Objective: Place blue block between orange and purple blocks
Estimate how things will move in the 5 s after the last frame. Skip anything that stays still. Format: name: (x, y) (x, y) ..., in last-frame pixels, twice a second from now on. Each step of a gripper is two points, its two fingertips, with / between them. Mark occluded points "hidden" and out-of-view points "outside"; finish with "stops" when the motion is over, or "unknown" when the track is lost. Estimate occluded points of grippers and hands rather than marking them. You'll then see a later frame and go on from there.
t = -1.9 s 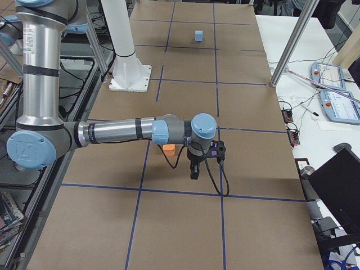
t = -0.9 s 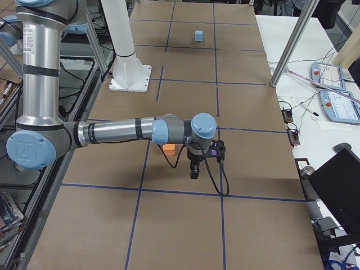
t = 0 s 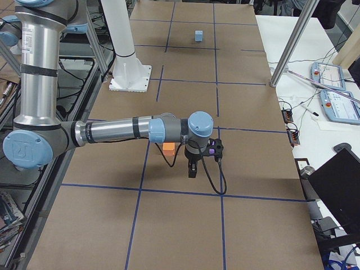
light blue block: (199, 36) (199, 36) (199, 36) (199, 36) (199, 36) (199, 36) (200, 48) (201, 62) (200, 74) hidden hidden
robot's left gripper: outside (197, 2)/(195, 6) (194, 22)/(194, 27) (194, 32)/(194, 37) (195, 34)/(195, 40) (197, 36)/(196, 42) (203, 40)/(202, 44) (203, 57)/(202, 61) (200, 74)/(199, 79) (198, 77)/(197, 82) (200, 71)/(198, 78)
robot's right gripper: (191, 157)/(191, 175) (192, 156)/(191, 174) (192, 155)/(192, 174) (192, 155)/(192, 174) (192, 155)/(192, 173) (192, 155)/(193, 173) (192, 154)/(193, 173) (192, 154)/(193, 173) (192, 154)/(192, 172) (193, 152)/(193, 170) (197, 131)/(198, 147)

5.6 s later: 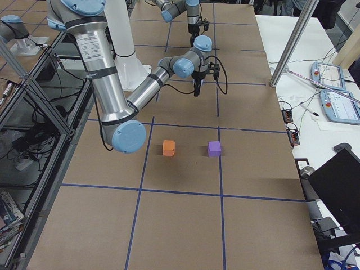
light blue block: hidden (199, 79) (199, 79) (199, 79) (197, 84) (192, 103) (189, 121) (187, 136) (186, 145) (188, 146) (189, 148)
robot's left gripper: (196, 50)/(193, 55) (190, 38)/(187, 43) (188, 36)/(186, 42) stops
robot's right gripper: (197, 87)/(196, 99) (195, 69)/(192, 79) (200, 71)/(197, 80) (201, 75)/(198, 83) (200, 78)/(198, 83) (196, 93)/(195, 100) (188, 122)/(189, 129) (186, 137)/(186, 145) (187, 142)/(187, 150) (191, 143)/(191, 151) (194, 143)/(194, 153)

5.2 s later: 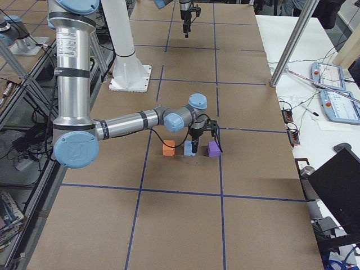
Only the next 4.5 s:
robot's left gripper: (187, 34)/(185, 39) (189, 24)/(185, 31) (193, 9)/(189, 15) outside/(190, 4) outside outside stops
robot's right gripper: (197, 139)/(196, 153) (200, 149)/(200, 165) (192, 163)/(194, 182) (184, 166)/(186, 187) (186, 162)/(188, 182) (185, 162)/(187, 181) (184, 163)/(186, 182) stops

